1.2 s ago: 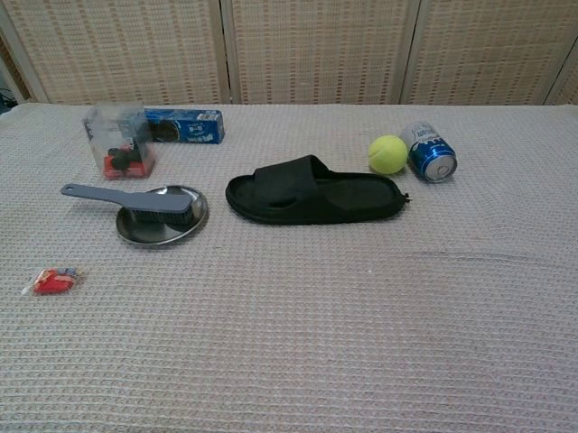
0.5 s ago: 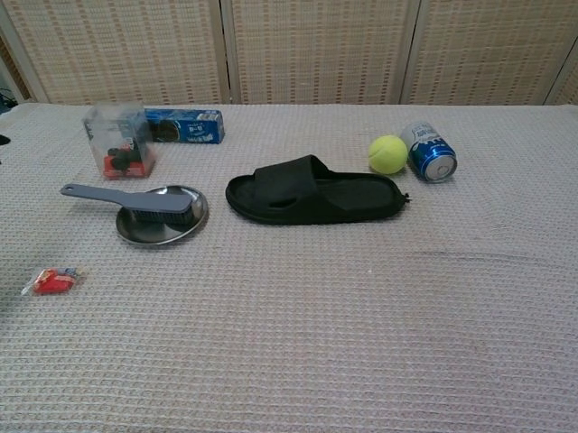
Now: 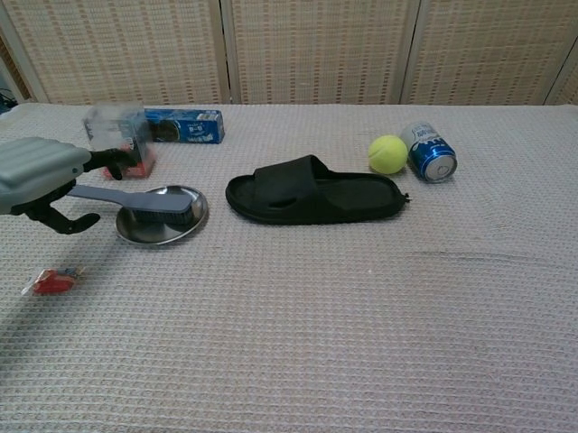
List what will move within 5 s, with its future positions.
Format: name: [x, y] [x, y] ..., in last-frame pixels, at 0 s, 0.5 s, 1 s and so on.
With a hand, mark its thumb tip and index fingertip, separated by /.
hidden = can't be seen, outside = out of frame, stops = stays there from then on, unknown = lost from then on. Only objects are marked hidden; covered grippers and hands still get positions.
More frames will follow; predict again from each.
grey shoe brush: [135, 202] [135, 202] [135, 204] [141, 196] [157, 180] [199, 171] [241, 172] [239, 172] [241, 173] [251, 177] [228, 178]
left robot hand: [98, 217]/[135, 162] [130, 216]/[163, 177] [136, 220]/[165, 190] [146, 211]/[170, 184] [160, 193]/[184, 165] [202, 185]/[224, 156] [243, 187]/[265, 157] [241, 187]/[263, 158] [242, 187]/[265, 159] [251, 190]/[274, 163] [230, 195]/[253, 163]
right robot hand: outside outside outside outside [496, 209]/[434, 156] [405, 209]/[355, 181] [391, 230]/[343, 204] [396, 232]/[346, 206] [400, 233]/[349, 207] [399, 233]/[349, 207] [396, 224]/[345, 199]

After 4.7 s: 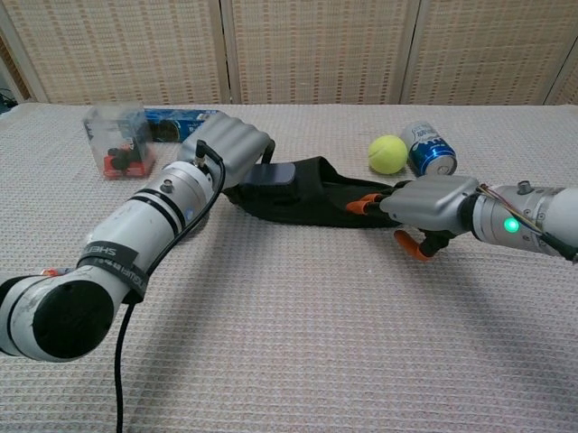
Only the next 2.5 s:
grey shoe brush: [240, 178] [217, 179] [151, 198] [133, 205] stops
left robot hand: [242, 193]/[265, 163] [220, 197]/[242, 164] [153, 215]/[176, 184] [137, 220]/[162, 187] [122, 214]/[152, 169] [38, 209]/[72, 142]
right robot hand: [397, 234]/[348, 207] [397, 216]/[345, 189] [432, 185]/[368, 119] [428, 193]/[364, 126] [428, 191]/[363, 124] outside

